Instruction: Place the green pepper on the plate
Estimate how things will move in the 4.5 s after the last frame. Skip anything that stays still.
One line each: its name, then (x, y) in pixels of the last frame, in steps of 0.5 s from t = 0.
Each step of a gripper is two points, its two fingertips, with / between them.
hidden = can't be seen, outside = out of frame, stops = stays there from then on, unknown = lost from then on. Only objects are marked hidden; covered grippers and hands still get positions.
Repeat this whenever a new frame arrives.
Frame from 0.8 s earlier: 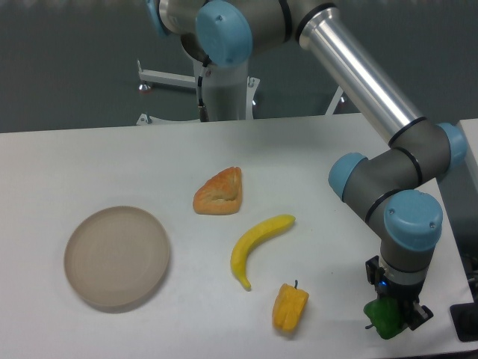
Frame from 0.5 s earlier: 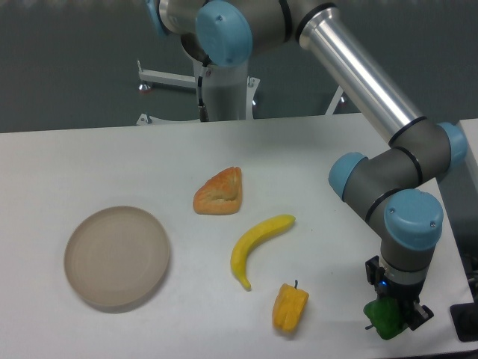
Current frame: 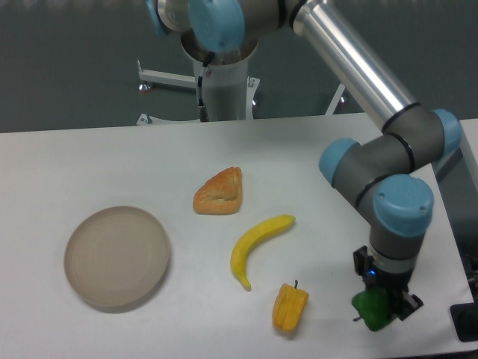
green bell pepper: (374, 308) (291, 283) (207, 259) (146, 254) (129, 256) (123, 256) (119, 256) stops
gripper: (387, 314)/(373, 298) (322, 273)/(307, 260) (219, 258)/(203, 247) (153, 250)/(137, 241) (140, 257)/(124, 249) (135, 256)/(120, 248) (129, 254)/(113, 247) (129, 255)/(111, 247) (136, 254)/(100, 236) (198, 252)/(161, 231)

